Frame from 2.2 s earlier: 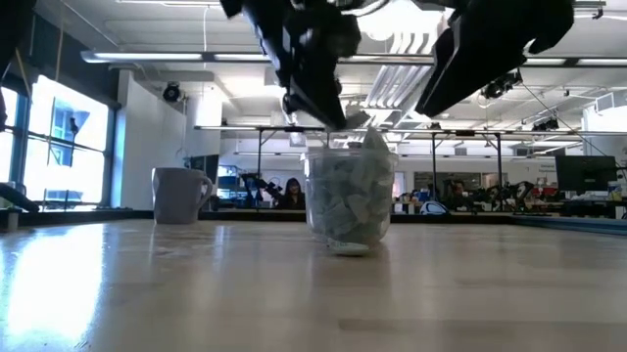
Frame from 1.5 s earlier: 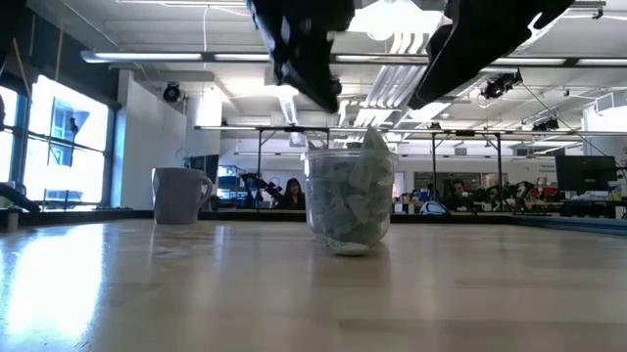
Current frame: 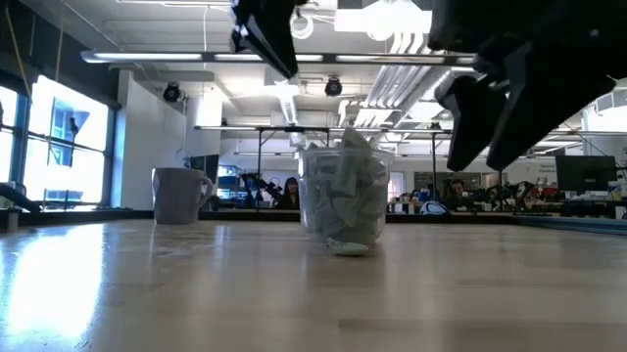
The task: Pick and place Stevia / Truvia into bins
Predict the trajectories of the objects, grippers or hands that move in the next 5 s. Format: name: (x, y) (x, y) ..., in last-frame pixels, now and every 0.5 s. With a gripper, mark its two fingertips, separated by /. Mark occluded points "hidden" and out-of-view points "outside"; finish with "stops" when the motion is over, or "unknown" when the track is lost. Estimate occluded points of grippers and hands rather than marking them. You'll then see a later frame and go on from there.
green sweetener packet: (348, 247) (348, 247) (348, 247) (355, 237) (413, 162) (443, 99) (364, 85) (348, 117) (348, 145) stops
robot's left gripper: (294, 81)/(298, 77) (226, 52)/(231, 50) (201, 35)/(203, 35) (183, 5)/(185, 3) (178, 6)/(180, 4) (172, 12)/(173, 11) (128, 41)/(126, 31) (82, 51)/(78, 36) (90, 48)/(86, 33) (97, 40)/(92, 25) (97, 45)/(93, 31)
robot's right gripper: (487, 166)/(450, 171) (394, 171)/(413, 197) (299, 235)/(351, 234) (318, 269)/(374, 264) (439, 271)/(442, 270) (407, 84)/(407, 84) (330, 77)/(330, 77) (326, 157)/(326, 157) (323, 151)/(335, 159) (320, 100)/(337, 110) (304, 153)/(311, 154)

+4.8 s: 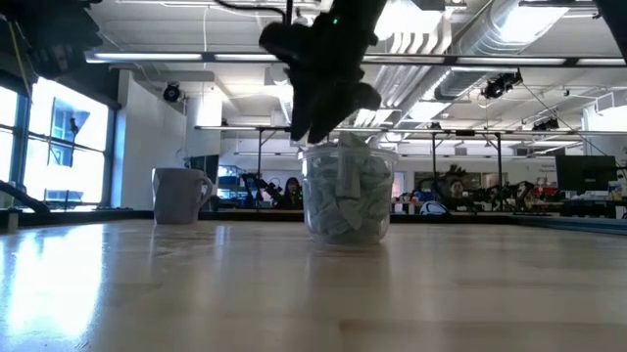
robot's left gripper: (98, 41)/(94, 26) (94, 54)/(90, 41) (94, 56)/(90, 43) (102, 29)/(97, 13) (153, 28)/(153, 16) (165, 12)/outside outside (180, 57)/(174, 46) (167, 132)/(163, 123) (161, 94)/(157, 84) (162, 77)/(157, 67)
robot's right gripper: (299, 136)/(313, 141) (319, 154)/(320, 155) (331, 158)/(336, 158) (348, 71)/(354, 73) (428, 102)/(429, 102) (505, 58)/(506, 60) outside (511, 33)/(508, 39) (502, 114)/(501, 118) (511, 124)/(510, 128) (512, 121)/(511, 126)

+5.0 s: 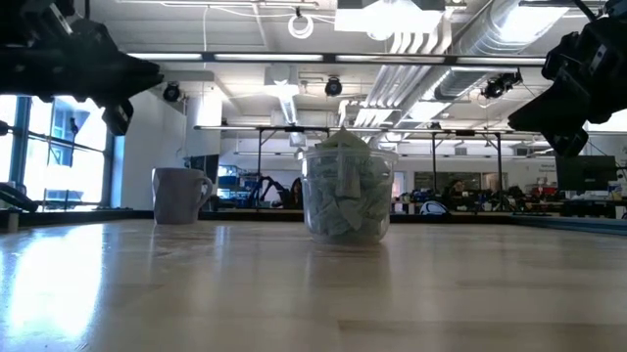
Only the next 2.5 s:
robot's right gripper: (512, 121)/(511, 126) (499, 105)/(498, 111) stops

